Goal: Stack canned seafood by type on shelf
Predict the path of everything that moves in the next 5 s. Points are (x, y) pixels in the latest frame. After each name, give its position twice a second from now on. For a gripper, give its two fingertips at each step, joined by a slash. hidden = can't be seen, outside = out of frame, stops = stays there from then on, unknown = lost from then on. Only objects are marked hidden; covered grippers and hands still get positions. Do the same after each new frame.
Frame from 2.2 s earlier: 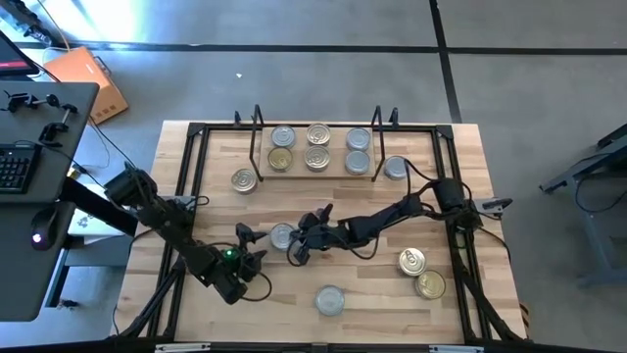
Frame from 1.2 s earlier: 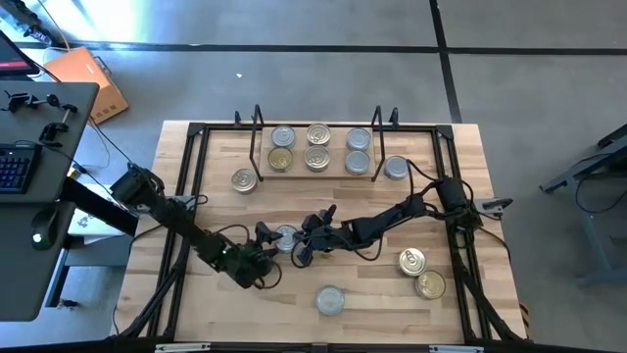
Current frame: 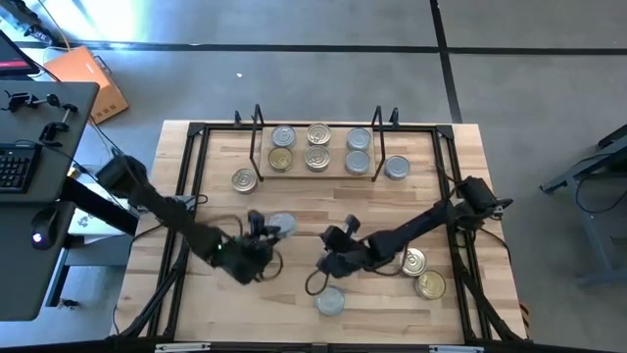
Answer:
plain silver can: (281, 227) (293, 146) hidden hidden hidden hidden (282, 133) stops
robot's left gripper: (281, 228)/(281, 235) (297, 154)/(298, 162) (288, 129)/(289, 136) (287, 129)/(287, 138) (285, 131)/(285, 140) (284, 133)/(283, 147) (290, 125)/(291, 141) (295, 176)/(291, 192) (281, 260)/(278, 265) (260, 219)/(260, 219) (239, 181)/(239, 181)
robot's right gripper: (320, 235)/(320, 235) (323, 236)/(323, 236) (323, 236)/(323, 236) (323, 236)/(323, 236) (323, 237)/(323, 237) (323, 237)/(323, 237) (323, 237)/(323, 237) (322, 237)/(322, 237) (321, 247)/(321, 247) (316, 257)/(316, 257) (315, 255)/(315, 255)

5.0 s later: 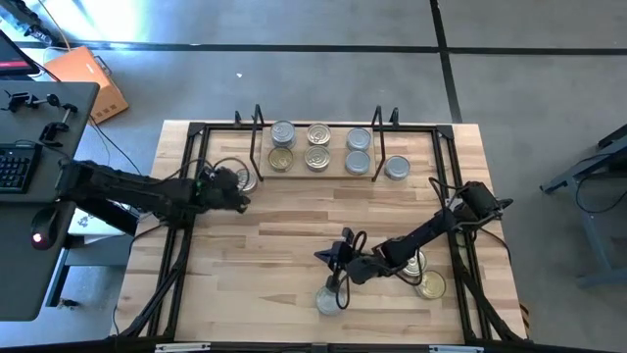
can with pink and blue label: (244, 181) (246, 179) (256, 204) (263, 231) (293, 243) (296, 242) (300, 240) (306, 230) (306, 221) (307, 220) hidden
robot's left gripper: (239, 181)/(239, 181) (242, 181)/(242, 181) (251, 208)/(251, 208) (259, 234)/(259, 234) (289, 244)/(289, 244) (303, 242)/(303, 242) (294, 243)/(294, 243) (293, 255)/(293, 255) (294, 223)/(294, 233) (305, 234)/(304, 238) (307, 226)/(303, 237)
robot's right gripper: (315, 255)/(315, 255) (315, 256)/(315, 256) (314, 256)/(314, 256) (314, 256)/(314, 256) (316, 257)/(316, 257) (311, 239)/(311, 239) (309, 230)/(309, 230) (318, 231)/(318, 231) (317, 230)/(317, 230) (319, 226)/(319, 226) (324, 228)/(324, 228)

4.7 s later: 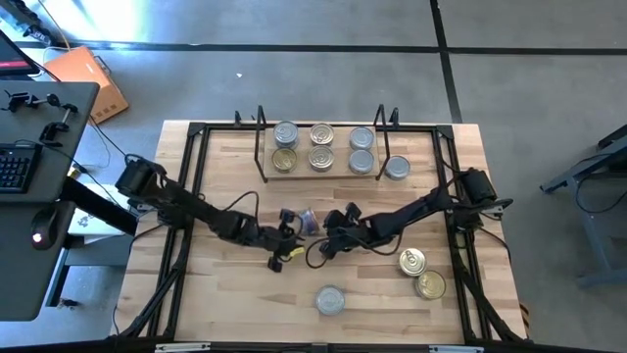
robot's left gripper: (305, 241)/(304, 245) (311, 215)/(304, 229) (318, 214)/(306, 227) (319, 217)/(306, 230) (323, 219)/(308, 228) (321, 218)/(307, 226) (312, 216)/(308, 219) (305, 218)/(304, 219) (304, 225)/(304, 225) (308, 242)/(308, 242) (314, 247)/(314, 247)
robot's right gripper: (324, 226)/(324, 226) (326, 236)/(326, 236) (331, 251)/(331, 251) (331, 250)/(331, 250) (330, 250)/(330, 250) (329, 250)/(329, 250) (329, 249)/(329, 249) (334, 237)/(334, 237) (328, 227)/(328, 227) (320, 222)/(320, 222) (318, 223)/(318, 223)

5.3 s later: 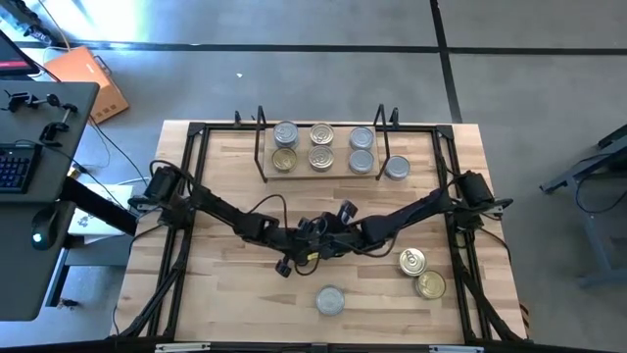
can with pink and blue label: (315, 230) (316, 237) (317, 235) (315, 230) (306, 210) (303, 204) (305, 203) (311, 236) stops
robot's left gripper: (315, 250)/(314, 250) (303, 247)/(303, 247) (314, 247)/(314, 247) (317, 245)/(317, 245) (315, 245)/(315, 245) (299, 232)/(299, 232) (301, 205)/(301, 205) (307, 235)/(307, 235) (300, 235)/(300, 235) (297, 234)/(297, 234) (292, 232)/(292, 232)
robot's right gripper: (320, 226)/(320, 226) (336, 227)/(336, 227) (324, 229)/(324, 229) (321, 228)/(321, 228) (315, 235)/(315, 235) (322, 224)/(322, 224) (322, 226)/(324, 223) (326, 247)/(332, 234) (312, 250)/(319, 228) (315, 248)/(319, 231) (316, 251)/(319, 238)

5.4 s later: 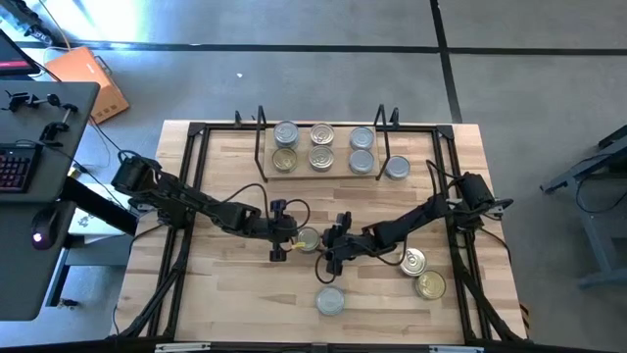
can with pink and blue label: (308, 239) (303, 241) (297, 242) (296, 245) (298, 246) (308, 242) stops
robot's left gripper: (297, 232)/(297, 232) (295, 230)/(295, 230) (292, 232)/(292, 232) (292, 233)/(292, 233) (283, 255)/(283, 255) (314, 264)/(314, 264) (301, 243)/(299, 252) (304, 225)/(302, 248) (310, 221)/(307, 245) (317, 225)/(306, 246) (317, 233)/(305, 249)
robot's right gripper: (317, 249)/(319, 238) (313, 247)/(315, 238) (308, 240)/(310, 232) (305, 235)/(308, 227) (317, 248)/(320, 240) (325, 248)/(329, 241) stops

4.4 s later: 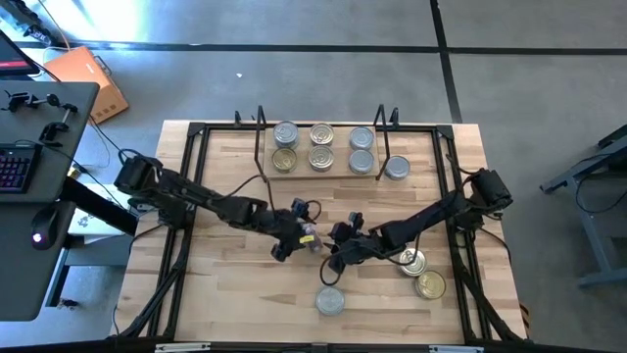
can with pink and blue label: (311, 238) (310, 242) (309, 243) (317, 175) (323, 129) stops
robot's left gripper: (316, 223)/(306, 245) (318, 232)/(304, 249) (313, 235)/(307, 244) (324, 157)/(322, 168) (326, 119)/(326, 129) (324, 118)/(323, 129) (325, 120)/(321, 135) (323, 117)/(320, 134) (313, 155)/(311, 172) (296, 230)/(294, 239) (287, 244)/(286, 253)
robot's right gripper: (324, 243)/(328, 235) (325, 246)/(328, 238) (331, 256)/(334, 248) (339, 249)/(343, 242) (340, 247)/(344, 240) (340, 246)/(345, 239) (340, 246)/(345, 239) (340, 246)/(345, 239) (342, 249)/(347, 241) (333, 288)/(335, 269) (326, 304)/(328, 284)

